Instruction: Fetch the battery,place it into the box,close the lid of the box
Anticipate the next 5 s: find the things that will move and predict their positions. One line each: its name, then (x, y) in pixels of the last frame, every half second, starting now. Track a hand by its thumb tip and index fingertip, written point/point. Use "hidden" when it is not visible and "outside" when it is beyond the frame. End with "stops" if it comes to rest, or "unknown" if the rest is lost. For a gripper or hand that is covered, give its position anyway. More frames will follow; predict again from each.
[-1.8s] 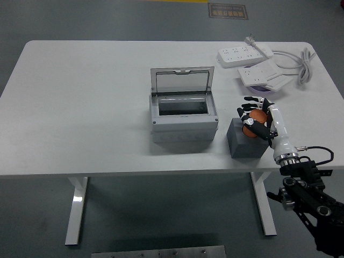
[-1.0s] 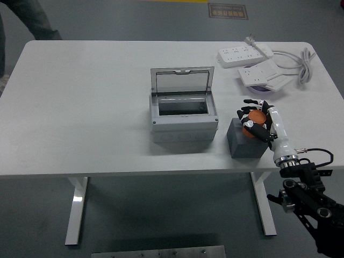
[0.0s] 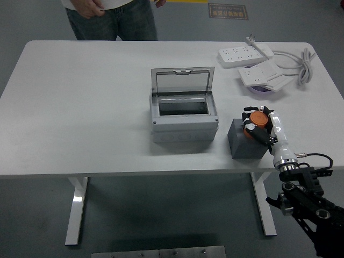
orange cylindrical battery: (256, 125) (256, 125) (257, 118) (256, 108) (244, 87) (217, 88) (195, 93) (184, 98) (182, 102) (182, 104) (185, 110)
white and black robot hand: (246, 120)/(244, 109) (247, 120)/(245, 112) (247, 111)/(245, 103) (244, 99)/(242, 91) (228, 81)/(225, 75) (201, 90)/(198, 80) (179, 96)/(176, 88) (168, 102)/(165, 94) (165, 108)/(162, 99) (164, 109)/(161, 99) (158, 110)/(159, 96)
human hand on the left: (103, 7)/(104, 13) (132, 32)/(133, 37) (149, 64)/(142, 75) (162, 89)/(150, 105) stops
human hand on the right: (155, 1)/(157, 6) (198, 40)/(198, 49) (197, 66)/(207, 75) (196, 88)/(213, 96) (195, 89)/(213, 97) (195, 89)/(214, 97) (196, 89)/(214, 96) (197, 89)/(214, 96) stops

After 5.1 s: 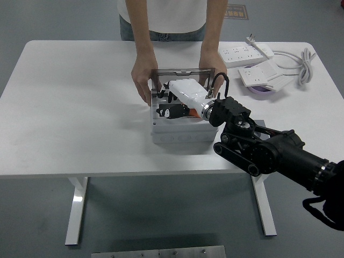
transparent hinged box lid: (183, 82) (183, 82) (183, 82) (183, 82) (183, 82) (183, 82) (183, 82) (183, 82) (183, 85) (182, 88) (182, 91)
white and black robot hand: (157, 111)/(159, 96) (157, 105)/(160, 92) (162, 97)/(165, 90) (173, 68)/(175, 67) (177, 51)/(180, 51) (168, 52)/(180, 48) (167, 48)/(180, 46) (167, 64)/(181, 61) (168, 76)/(182, 71) (167, 85)/(181, 78) (163, 90)/(178, 83)

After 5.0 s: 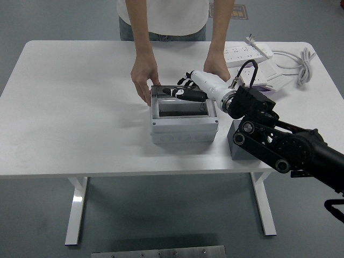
transparent hinged box lid: (182, 91) (182, 93) (183, 105) stops
white and black robot hand: (163, 90)/(178, 83) (160, 90)/(176, 83) (157, 94)/(173, 86) (169, 87)/(185, 80) (206, 83)/(206, 78) (243, 58)/(238, 52) (279, 21)/(283, 13) (299, 23)/(301, 19) (297, 29)/(295, 29) (290, 39)/(287, 40) (287, 52)/(284, 48)
human hand on the left: (161, 88)/(149, 105) (162, 89)/(149, 105) (163, 90)/(149, 105) (152, 48)/(155, 53) outside outside outside outside outside outside outside

